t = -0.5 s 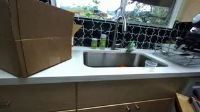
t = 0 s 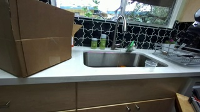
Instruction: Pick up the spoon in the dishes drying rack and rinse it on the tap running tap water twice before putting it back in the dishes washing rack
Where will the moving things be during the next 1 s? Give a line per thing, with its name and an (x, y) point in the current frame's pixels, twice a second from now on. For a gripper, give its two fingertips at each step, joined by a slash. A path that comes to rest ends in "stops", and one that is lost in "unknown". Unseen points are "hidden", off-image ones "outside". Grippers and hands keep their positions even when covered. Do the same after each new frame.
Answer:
gripper: (186, 46)/(176, 42) (186, 39)/(175, 34) (184, 33)/(174, 29)

